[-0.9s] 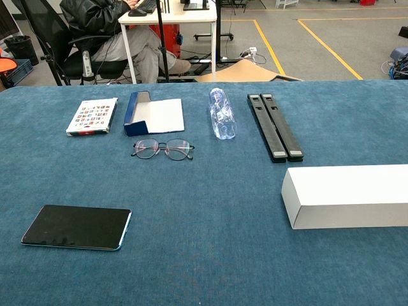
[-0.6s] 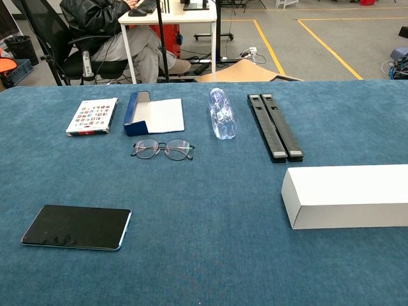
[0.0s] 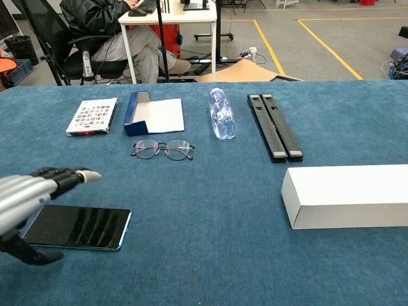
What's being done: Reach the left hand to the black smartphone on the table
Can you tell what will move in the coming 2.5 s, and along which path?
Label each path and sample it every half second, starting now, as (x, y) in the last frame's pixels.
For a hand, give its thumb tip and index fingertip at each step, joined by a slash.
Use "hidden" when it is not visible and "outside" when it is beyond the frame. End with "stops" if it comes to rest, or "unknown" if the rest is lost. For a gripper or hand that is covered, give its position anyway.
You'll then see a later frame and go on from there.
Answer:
black smartphone with teal back: (78, 227) (78, 227) (78, 227) (77, 224) (73, 221) (91, 199)
left robot hand: (62, 255)/(101, 177) (72, 254)/(108, 179) (77, 251)/(108, 182) (70, 245)/(105, 199) (63, 232)/(98, 214) (84, 197)/(116, 182)

